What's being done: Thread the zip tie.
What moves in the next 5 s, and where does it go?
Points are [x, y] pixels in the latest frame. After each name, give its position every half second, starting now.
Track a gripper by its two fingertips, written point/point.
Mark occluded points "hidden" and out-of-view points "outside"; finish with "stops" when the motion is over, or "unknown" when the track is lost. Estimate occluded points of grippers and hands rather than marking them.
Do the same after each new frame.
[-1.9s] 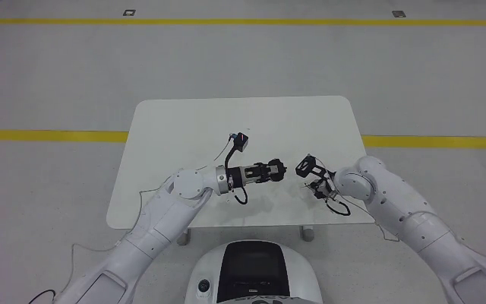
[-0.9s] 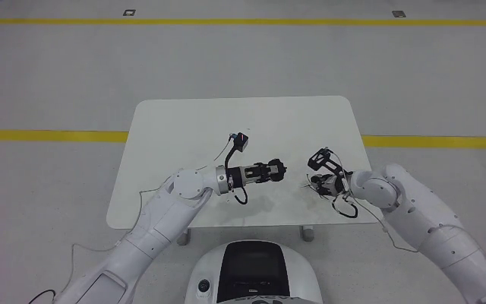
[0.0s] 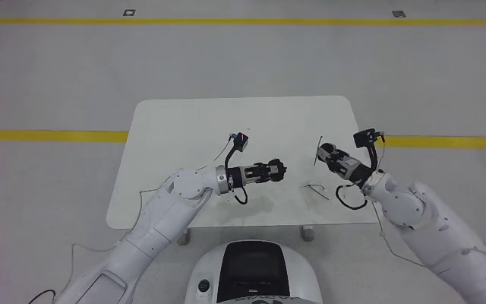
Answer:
black zip tie: [318, 150] [329, 143] [328, 145] [324, 146] [322, 147] [319, 147] [316, 149] [312, 151] [309, 154] [308, 158] [307, 161]
right gripper: [318, 151]/[320, 148] [327, 145]/[330, 142] [326, 147]/[329, 144] [322, 149]/[325, 146] [320, 149]/[323, 146] [318, 149]/[321, 146] [314, 151]/[317, 148] [310, 154]/[313, 151] [307, 156]/[310, 153] [306, 160]/[309, 157] [305, 163]/[308, 160]

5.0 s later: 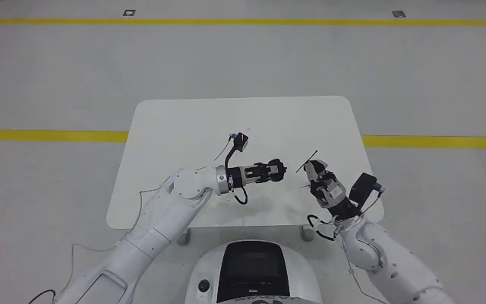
black zip tie: [307, 161] [303, 161] [302, 160] [301, 161] [301, 161] [301, 160] [299, 159] stops
right gripper: [305, 163]/[308, 160] [301, 163]/[304, 160] [300, 162]/[303, 160] [299, 163]/[302, 161] [299, 163]/[302, 161] [299, 162]/[302, 160] [297, 161]/[300, 159] stops

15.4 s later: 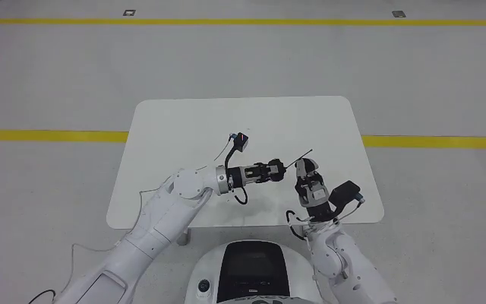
black zip tie: [299, 158] [302, 158] [303, 158] [301, 159] [298, 160] [296, 161] [295, 161] [294, 162] [293, 162] stops
black zip tie: [279, 169] [279, 169] [278, 170] [273, 171] [269, 171] [267, 172] [270, 174] [272, 175] stops
left gripper: [284, 168]/[283, 170] [284, 168]/[283, 170] [282, 168]/[281, 170] [277, 169]/[276, 170] [272, 170]/[271, 170] [270, 172]/[269, 170] [273, 173]/[271, 171] [275, 174]/[274, 173] stops

